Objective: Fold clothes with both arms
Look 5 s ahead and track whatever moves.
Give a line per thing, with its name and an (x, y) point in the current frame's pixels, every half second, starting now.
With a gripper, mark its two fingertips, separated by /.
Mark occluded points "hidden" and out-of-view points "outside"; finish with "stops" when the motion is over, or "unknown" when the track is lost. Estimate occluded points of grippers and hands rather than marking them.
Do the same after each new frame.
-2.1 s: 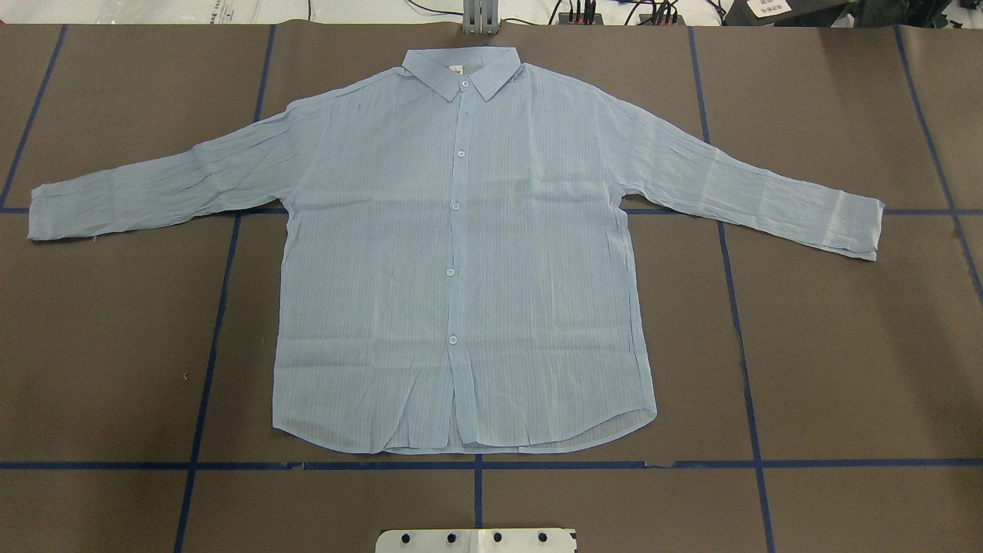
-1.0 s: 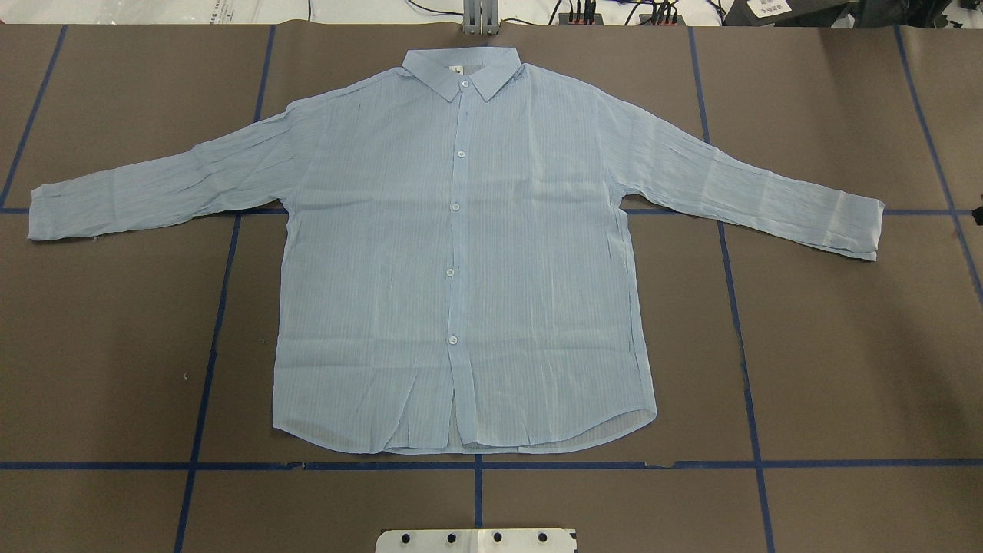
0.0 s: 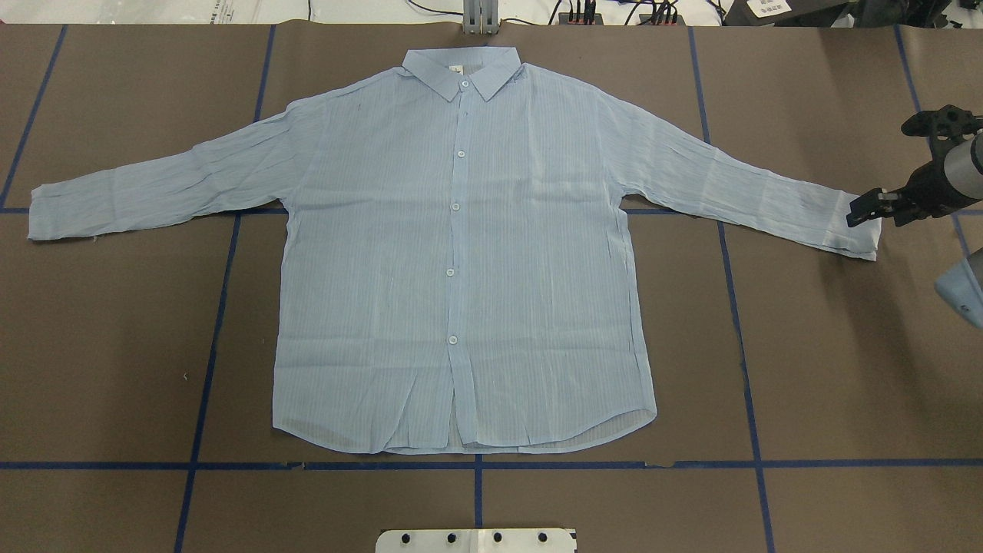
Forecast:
light blue shirt: (459, 250) (459, 250) (459, 250) (459, 250) (453, 250) (445, 250) (437, 251) (431, 253) stops
robot's right gripper: (851, 222)/(896, 221) (851, 234)/(893, 233) (852, 241)/(885, 240) (862, 240)/(863, 240) (840, 214)/(840, 214) (753, 159)/(754, 159) (606, 146)/(607, 146) (488, 134)/(489, 134) (404, 168)/(405, 168) (379, 204)/(379, 204) (347, 209)/(372, 202)

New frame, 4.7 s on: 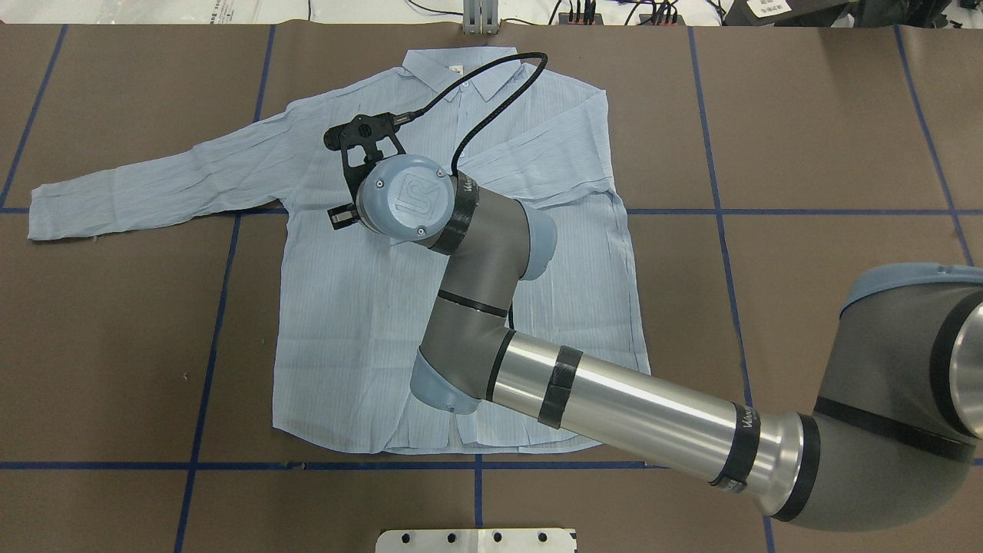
robot's left gripper: outside outside outside outside outside/(21, 178) outside/(37, 202) (8, 216)/(55, 223) (24, 223)/(55, 228) (32, 226)/(51, 230) (42, 228)/(43, 228) (71, 198)/(72, 198)
robot's right gripper: (369, 207)/(373, 206) (334, 209)/(380, 198) (406, 176)/(466, 172) (572, 115)/(631, 110) (752, 105)/(810, 96) (841, 116)/(899, 110) stops

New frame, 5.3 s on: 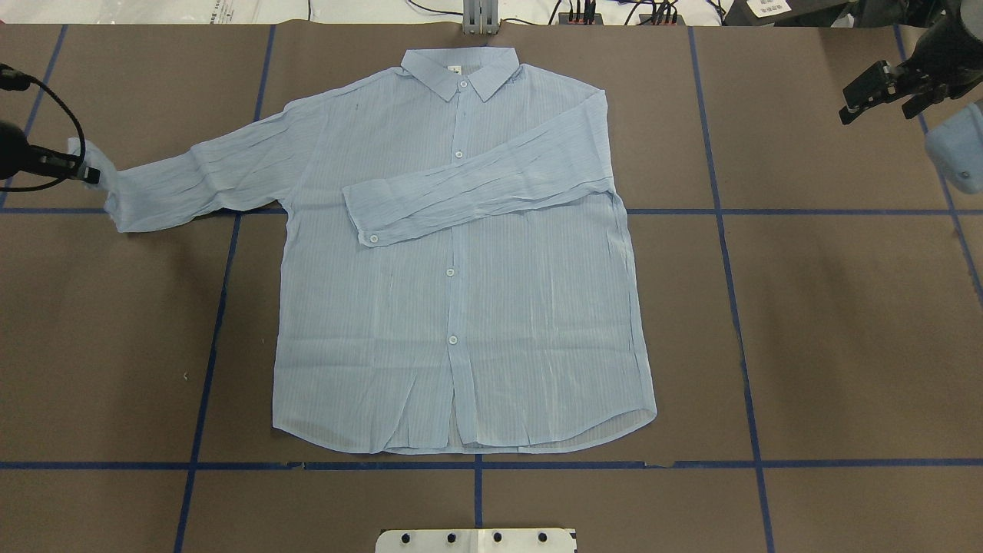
light blue shirt: (435, 253) (445, 256) (456, 258) stops
robot's left gripper: (98, 174)/(99, 175) (227, 141)/(228, 141) (379, 166)/(380, 166) (479, 203)/(480, 203) (509, 261)/(537, 252) (494, 275)/(549, 263) (445, 253)/(499, 247) (397, 234)/(451, 233) (342, 235)/(396, 239) (287, 276)/(344, 281) (264, 354)/(323, 355)
robot's right gripper: (845, 119)/(903, 114) (847, 123)/(906, 118) (847, 124)/(906, 119) (848, 125)/(907, 120) (847, 127)/(905, 121) (840, 129)/(898, 123) (786, 141)/(845, 138) (714, 159)/(773, 156) (685, 193)/(747, 195) (681, 285)/(746, 291) (695, 355)/(756, 362)

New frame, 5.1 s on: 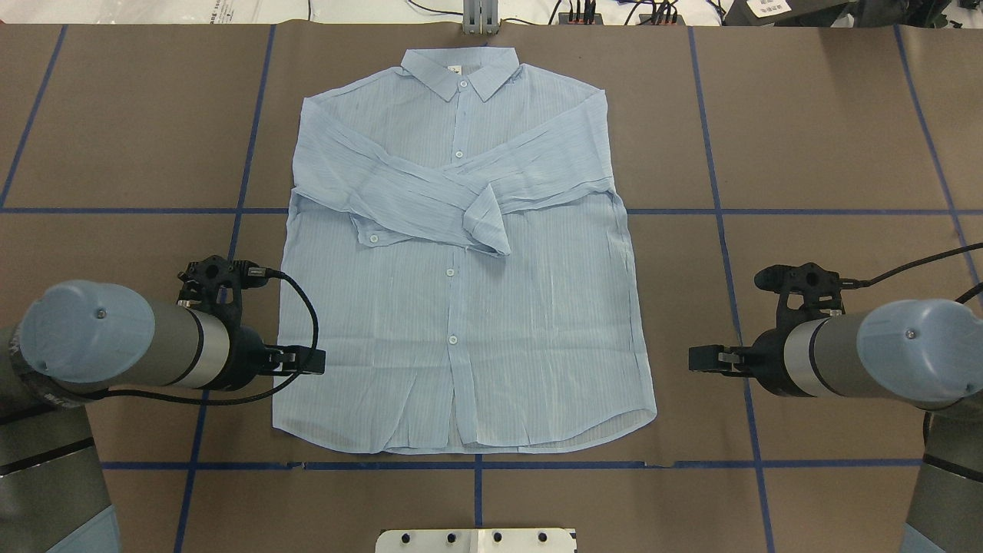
robot's left gripper: (261, 364)/(320, 365) (253, 387)/(313, 385) (256, 405)/(311, 402) (272, 412)/(303, 410) (281, 412)/(296, 412) (289, 412)/(290, 412) (293, 411)/(293, 411) stops
robot's right gripper: (695, 364)/(756, 370) (689, 379)/(751, 385) (689, 381)/(750, 387) (689, 381)/(750, 387) (690, 382)/(751, 388) (689, 386)/(751, 392) (663, 381)/(715, 387) (635, 385)/(675, 389) (628, 404)/(664, 405) (646, 408)/(649, 408) (661, 413)/(661, 413)

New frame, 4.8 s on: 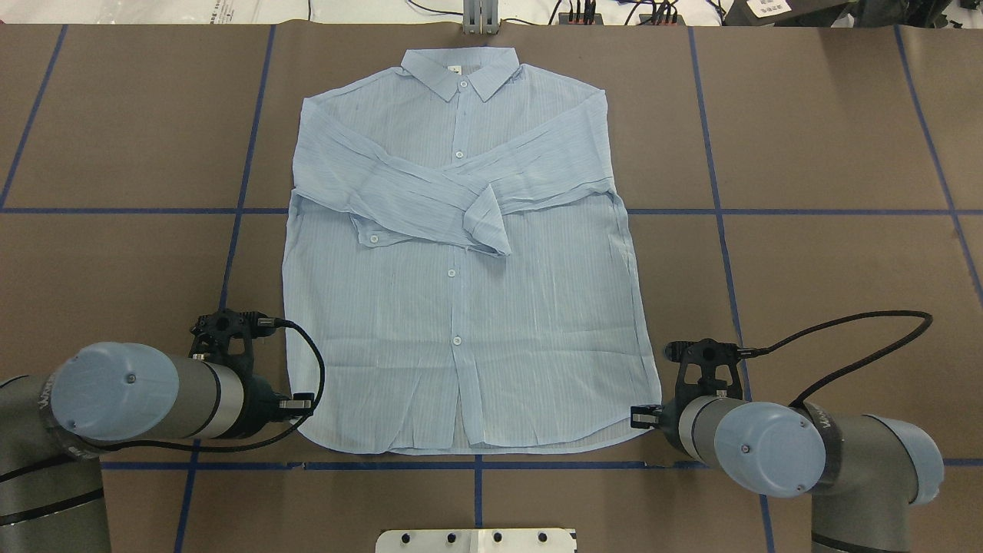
light blue shirt: (467, 260) (474, 280) (490, 370) (489, 367) (482, 297) (480, 271) (479, 265) (479, 263) stops
robot's left gripper: (300, 409)/(300, 409) (302, 427)/(303, 427) (276, 507)/(276, 507) (284, 476)/(285, 476) (298, 342)/(298, 342) (308, 257)/(308, 257) (325, 220)/(326, 219) (331, 204)/(331, 204) (309, 185)/(309, 185) (305, 185)/(305, 185) (294, 190)/(309, 190)
robot's right gripper: (657, 411)/(657, 411) (674, 426)/(674, 426) (738, 494)/(739, 494) (720, 442)/(721, 442) (695, 315)/(696, 315) (648, 224)/(648, 224) (630, 184)/(631, 184) (632, 191)/(633, 191) (639, 185)/(639, 186) (652, 188)/(653, 188) (632, 187)/(663, 192)

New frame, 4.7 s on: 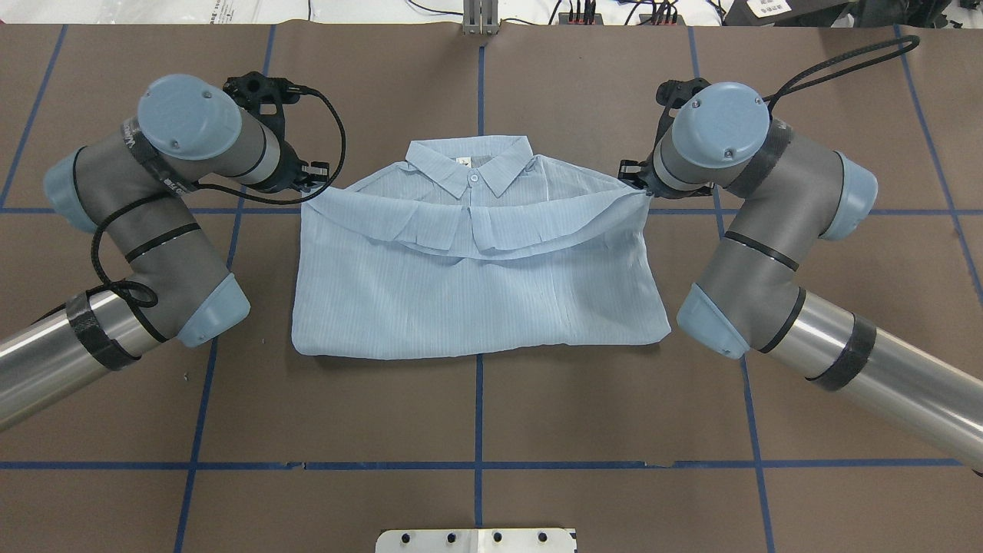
light blue shirt: (479, 255) (479, 256) (479, 257) (479, 257) (479, 257) (479, 257) (450, 260) (406, 254) (373, 225) (364, 206) (364, 206)
robot's left gripper: (304, 185)/(306, 185) (280, 199)/(313, 201) (241, 257)/(295, 260) (270, 327)/(324, 327) (290, 349)/(333, 348) (312, 351)/(318, 351) (280, 330)/(280, 330) (211, 218)/(212, 218) (232, 108)/(232, 108) (230, 74)/(243, 78) (195, 91)/(244, 100)
robot's right gripper: (649, 190)/(656, 191) (623, 186)/(667, 193) (619, 186)/(677, 193) (620, 187)/(678, 193) (620, 188)/(678, 194) (620, 189)/(677, 195) (617, 193)/(674, 199) (612, 193)/(669, 199) (602, 189)/(660, 196) (561, 181)/(617, 192) (484, 173)/(535, 192)

